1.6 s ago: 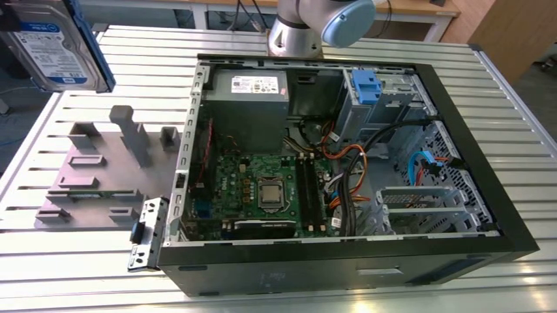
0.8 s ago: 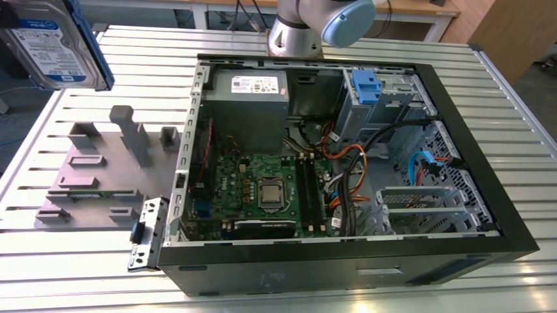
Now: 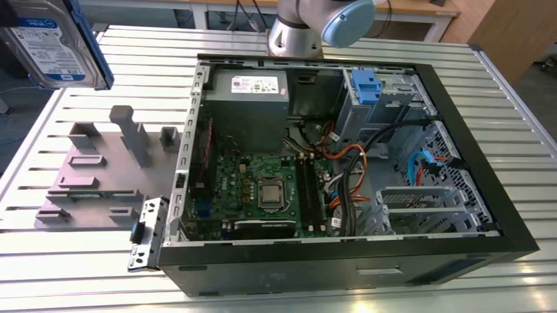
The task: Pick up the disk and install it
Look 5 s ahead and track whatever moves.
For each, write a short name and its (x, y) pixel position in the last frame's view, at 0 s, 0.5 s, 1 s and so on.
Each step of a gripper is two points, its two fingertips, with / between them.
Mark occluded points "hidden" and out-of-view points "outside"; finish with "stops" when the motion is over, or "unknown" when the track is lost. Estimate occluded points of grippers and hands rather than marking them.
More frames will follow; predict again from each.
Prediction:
gripper: (34, 34)/(25, 46) (33, 33)/(24, 45) (32, 32)/(24, 43) (31, 30)/(23, 42) (30, 29)/(22, 41) (30, 28)/(21, 39) (29, 27)/(20, 38) (28, 26)/(19, 37) stops

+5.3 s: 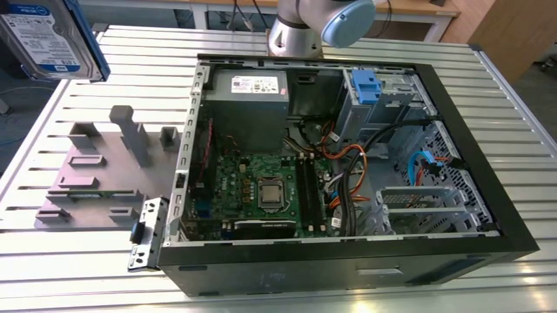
hard disk in blue caddy: (47, 30) (46, 30) (46, 29) (45, 28) (45, 26) (44, 25) (42, 22) (42, 21) (41, 21) (40, 18) (39, 17)
gripper: (26, 22)/(17, 34) (25, 21)/(16, 33) (25, 20)/(15, 32) (24, 19)/(14, 31) (23, 18)/(13, 29) (21, 16)/(12, 27) (18, 10)/(8, 21) (17, 9)/(7, 21) (16, 7)/(6, 19) (13, 3)/(3, 15) (12, 2)/(2, 13)

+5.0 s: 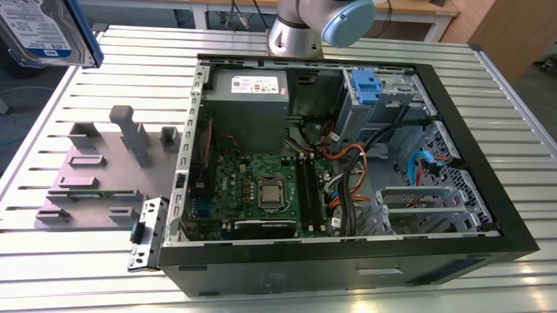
hard disk in blue caddy: (39, 17) (38, 16) (37, 14) (36, 12) (35, 12) (35, 11) (35, 11) stops
gripper: (12, 2)/(2, 13) (12, 1)/(1, 12) outside outside outside outside outside outside outside stops

